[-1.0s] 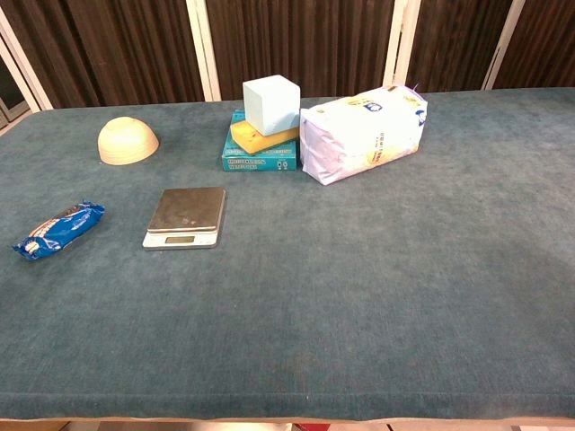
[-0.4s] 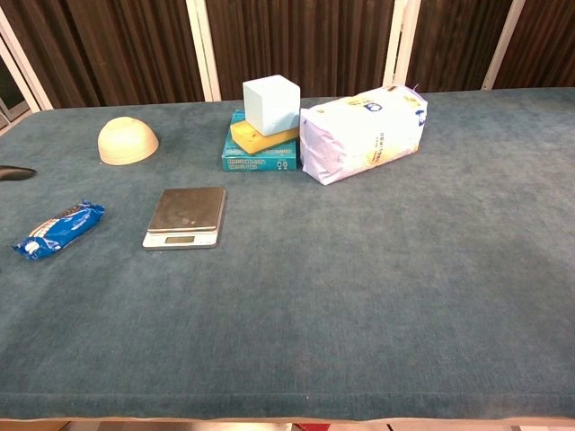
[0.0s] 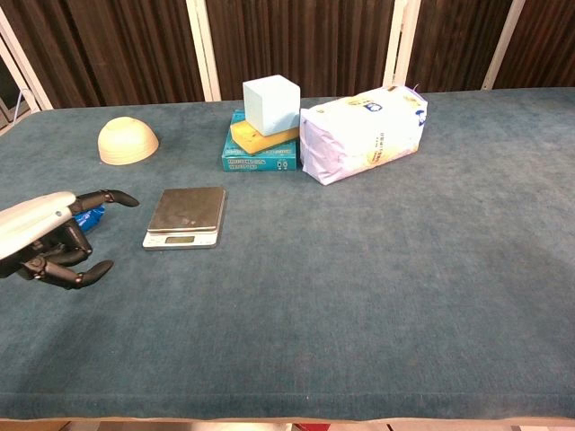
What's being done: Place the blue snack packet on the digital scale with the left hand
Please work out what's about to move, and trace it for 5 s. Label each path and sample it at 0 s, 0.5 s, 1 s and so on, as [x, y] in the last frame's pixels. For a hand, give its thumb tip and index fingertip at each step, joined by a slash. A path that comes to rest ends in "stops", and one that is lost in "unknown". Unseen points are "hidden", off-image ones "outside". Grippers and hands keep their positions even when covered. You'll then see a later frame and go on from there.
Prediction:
blue snack packet: [60, 231] [60, 231] [60, 231] [60, 231] [60, 231] [60, 231] [61, 230] [70, 216] [82, 186] [175, 171] [189, 193]
left robot hand: [112, 263]/[138, 204] [132, 274]/[153, 231] [132, 280]/[153, 241] [133, 279]/[155, 240] [135, 276]/[157, 234] [115, 262]/[133, 209] [69, 245]/[81, 180] [64, 237]/[72, 188] [79, 203]/[80, 176] [167, 189]/[169, 162] [172, 201]/[179, 157]

